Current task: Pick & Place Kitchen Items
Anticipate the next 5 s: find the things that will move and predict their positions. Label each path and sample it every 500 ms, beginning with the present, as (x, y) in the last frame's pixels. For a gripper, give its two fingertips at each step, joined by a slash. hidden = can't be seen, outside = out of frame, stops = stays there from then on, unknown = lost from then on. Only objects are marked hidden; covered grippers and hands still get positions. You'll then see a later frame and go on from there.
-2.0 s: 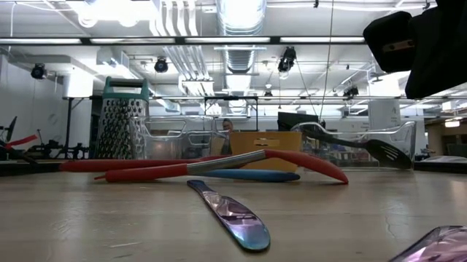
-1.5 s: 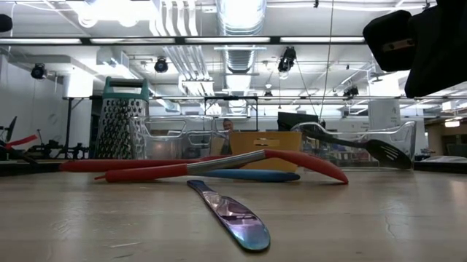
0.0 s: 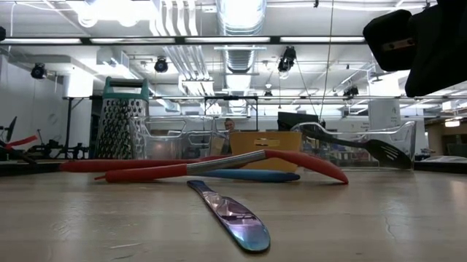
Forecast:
iridescent butter knife: (232, 216) (232, 216) (232, 216) (232, 216) (231, 216) (222, 217) stops
iridescent serving utensil: hidden hidden hidden hidden (281, 240) (11, 232) (22, 191) (22, 191) hidden hidden hidden

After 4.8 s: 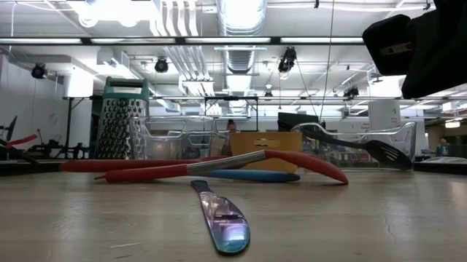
robot's right gripper: (409, 93)/(408, 93) (408, 93)/(407, 93) (409, 96)/(408, 96) (409, 96)/(408, 96) (409, 96)/(408, 96) (409, 96)/(408, 96) (412, 104)/(411, 104) stops

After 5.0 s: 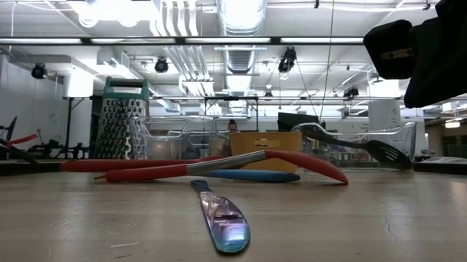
robot's right gripper: (412, 102)/(410, 102) (410, 98)/(409, 98) (412, 96)/(411, 96) (412, 96)/(411, 96) (412, 97)/(411, 97) (418, 114)/(417, 114) (422, 129)/(421, 129) (421, 123)/(419, 123) (419, 120)/(418, 120) stops

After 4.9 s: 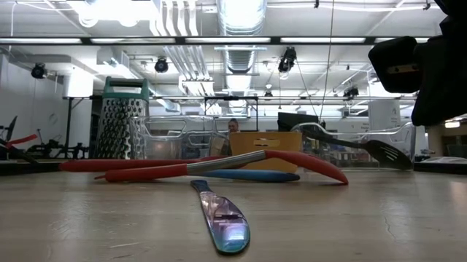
robot's right gripper: (419, 120)/(418, 120) (453, 10)/(451, 11) outside outside outside outside outside outside stops

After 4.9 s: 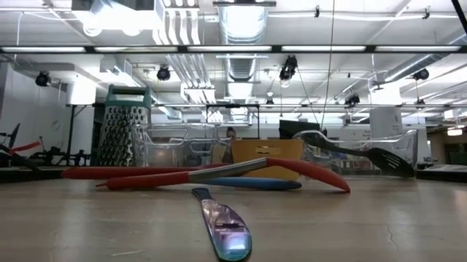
robot's right gripper: outside outside outside outside (446, 43)/(445, 42) (423, 83)/(422, 82) (416, 85)/(415, 85) (414, 77)/(413, 77) (420, 72)/(419, 72) (422, 69)/(422, 69) (420, 58)/(419, 58)

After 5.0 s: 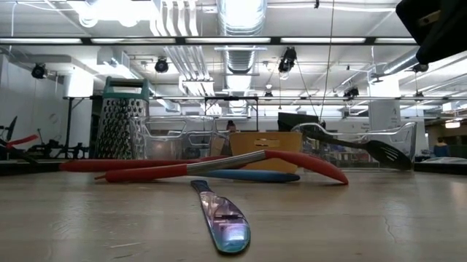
robot's left gripper: outside outside outside outside outside (211, 41)/(213, 41) (196, 92)/(199, 91) (194, 119)/(199, 119) (203, 109)/(213, 107) (217, 92)/(223, 92) (213, 93)/(214, 93)
robot's right gripper: (420, 58)/(419, 58) (421, 56)/(420, 57) (421, 55)/(420, 55) (419, 54)/(419, 55) (417, 53)/(416, 53) (416, 54)/(415, 54) (407, 57)/(406, 57) (377, 61)/(376, 61) (327, 55)/(326, 55) (273, 51)/(273, 50) (274, 61)/(274, 61)

